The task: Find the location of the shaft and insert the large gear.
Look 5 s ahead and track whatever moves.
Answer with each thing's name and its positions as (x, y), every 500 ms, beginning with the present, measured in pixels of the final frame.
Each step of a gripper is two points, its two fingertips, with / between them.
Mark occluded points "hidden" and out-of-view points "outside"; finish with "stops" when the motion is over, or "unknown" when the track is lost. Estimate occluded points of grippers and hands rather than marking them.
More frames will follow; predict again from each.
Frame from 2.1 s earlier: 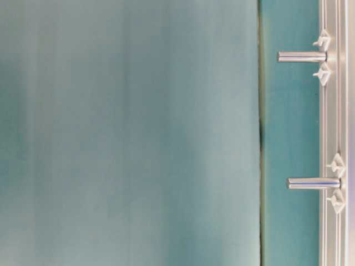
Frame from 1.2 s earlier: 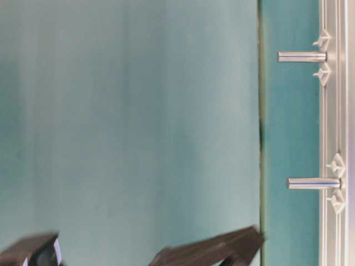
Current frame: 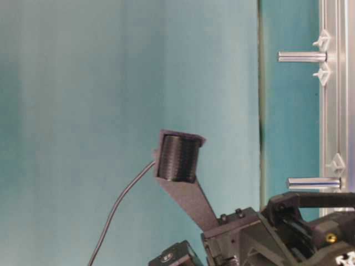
large blue gear: hidden hidden hidden hidden hidden hidden (324, 150) (281, 125) (266, 92) (279, 63) (284, 46)
robot's left gripper: outside outside outside outside outside outside (302, 144)/(337, 153) (214, 105)/(235, 110) (222, 68)/(248, 67) (237, 42)/(265, 38) (239, 43)/(267, 38)

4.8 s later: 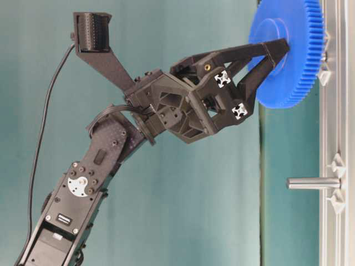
large blue gear: (286, 45) (281, 48) (279, 46) (278, 45) (281, 48) (282, 50) (280, 52) (279, 54) (278, 59) (281, 63) (278, 59)
robot's left gripper: (240, 41)/(269, 36) (235, 46)/(262, 41) (235, 49)/(260, 43) (244, 63)/(268, 56) (267, 76)/(295, 74) (260, 78)/(286, 75) (262, 83)/(285, 76) (262, 85)/(283, 73) (257, 86)/(279, 71) (255, 68)/(277, 50) (246, 59)/(266, 40)

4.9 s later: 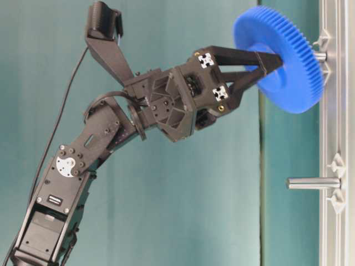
robot's left gripper: (247, 60)/(268, 41) (239, 48)/(259, 28) (241, 46)/(262, 26) (245, 45)/(267, 25) (246, 48)/(267, 27) (214, 30)/(230, 4) (245, 54)/(267, 32) (247, 48)/(268, 25) (252, 47)/(275, 23) (254, 54)/(274, 28) (264, 80)/(286, 58)

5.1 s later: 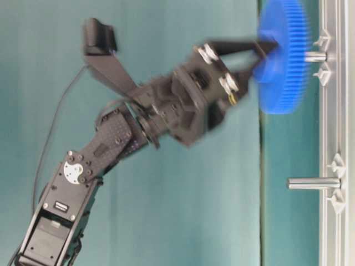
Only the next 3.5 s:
large blue gear: (282, 55) (315, 56) stops
robot's left gripper: (266, 85)/(288, 63) (259, 78)/(279, 54) (233, 78)/(246, 52) (170, 101)/(169, 83) (135, 144)/(124, 137) (135, 179)/(125, 182) (139, 204)/(129, 215) (141, 217)/(132, 230)

